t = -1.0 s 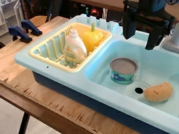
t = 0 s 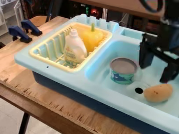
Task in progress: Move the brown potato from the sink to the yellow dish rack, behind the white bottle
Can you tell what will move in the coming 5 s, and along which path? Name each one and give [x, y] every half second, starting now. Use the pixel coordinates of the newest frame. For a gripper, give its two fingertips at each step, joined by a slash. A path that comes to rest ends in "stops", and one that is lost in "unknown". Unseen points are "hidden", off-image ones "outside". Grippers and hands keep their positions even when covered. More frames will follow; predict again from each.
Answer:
brown potato: [158, 93] [158, 93] [158, 93] [157, 92] [153, 85] [148, 78] [143, 71] [134, 48] [103, 15] [73, 8] [61, 17]
black robot gripper: [143, 67]/[164, 82] [144, 80]/[164, 96] [145, 89]/[164, 106] [149, 89]/[162, 102] [144, 83]/[157, 95] [140, 76]/[153, 88] [135, 70]/[149, 80] [126, 47]/[140, 56] [95, 14]/[110, 20] [66, 8]/[81, 12] [55, 18]/[69, 23]

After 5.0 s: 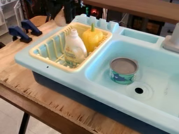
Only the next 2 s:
brown potato: [61, 17] [66, 23] [76, 28] [69, 34] [69, 36]
black robot gripper: [55, 18]/[69, 23] [59, 24]/[74, 29] [69, 28]/[83, 32] [63, 36]/[79, 37] [61, 37]/[79, 37]

